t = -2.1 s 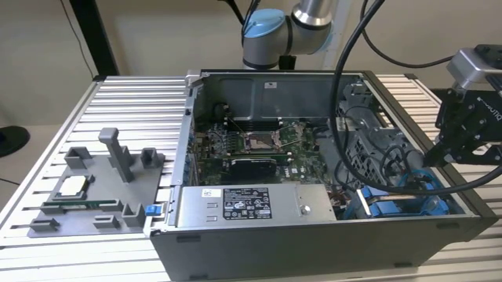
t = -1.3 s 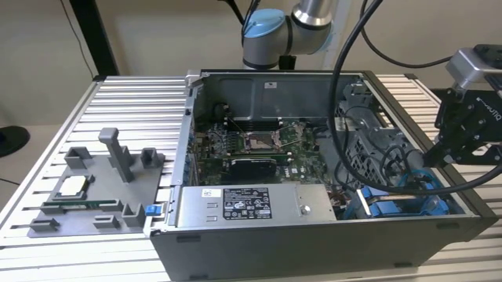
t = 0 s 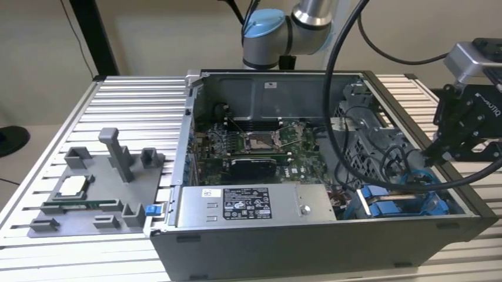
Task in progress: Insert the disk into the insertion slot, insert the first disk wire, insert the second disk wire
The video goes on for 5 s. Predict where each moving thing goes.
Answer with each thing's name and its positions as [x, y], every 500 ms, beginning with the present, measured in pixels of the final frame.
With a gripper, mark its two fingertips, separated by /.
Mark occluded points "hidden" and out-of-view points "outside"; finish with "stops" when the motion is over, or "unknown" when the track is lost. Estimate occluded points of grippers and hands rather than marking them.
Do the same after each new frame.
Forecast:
gripper: [425, 130]/[451, 177] [425, 130]/[451, 177] [431, 157]/[431, 157] [431, 157]/[431, 157] [426, 129]/[452, 175] [426, 130]/[453, 176] [427, 131]/[455, 179] [427, 132]/[454, 180] [426, 134]/[454, 181] [427, 134]/[455, 181] [434, 161]/[434, 161]

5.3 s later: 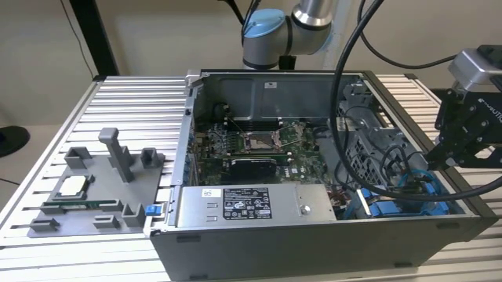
black disk cable: [402, 158] [403, 159] [403, 159] [404, 158] [403, 156] [399, 156] [395, 155] [391, 154] [389, 153] [386, 153] [384, 153]
gripper: [434, 162]/[434, 162] [434, 162]/[434, 162] [434, 162]/[434, 162] [435, 160]/[435, 160] [431, 155]/[431, 155] [424, 154]/[424, 154] [414, 153]/[414, 153] [406, 153]/[406, 153] [401, 153]/[401, 153] [396, 153]/[396, 153] [393, 155]/[393, 155]

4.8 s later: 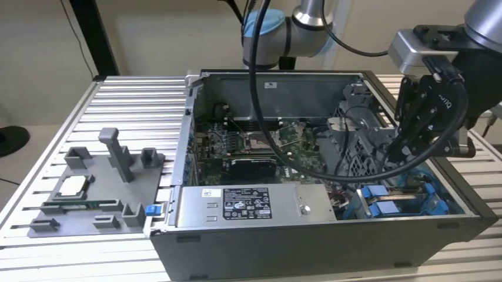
black disk cable: [384, 153] [384, 154] [383, 157] [383, 159] [383, 161] [384, 161] [386, 161] [387, 161] stops
gripper: [394, 154]/[394, 154] [393, 157]/[393, 157] [392, 160]/[392, 160] [393, 163]/[393, 163] [393, 164]/[393, 164] [393, 164]/[393, 164] [395, 172]/[395, 172] [396, 177]/[396, 177] [397, 179]/[397, 179] [399, 180]/[399, 180] [402, 180]/[402, 180]

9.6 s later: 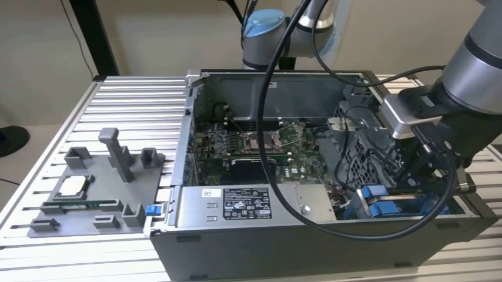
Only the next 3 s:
gripper: [402, 181]/[402, 181] [401, 183]/[401, 183] [400, 184]/[400, 184] [393, 151]/[424, 200] [400, 141]/[433, 191] [406, 131]/[442, 181] [410, 125]/[448, 175]

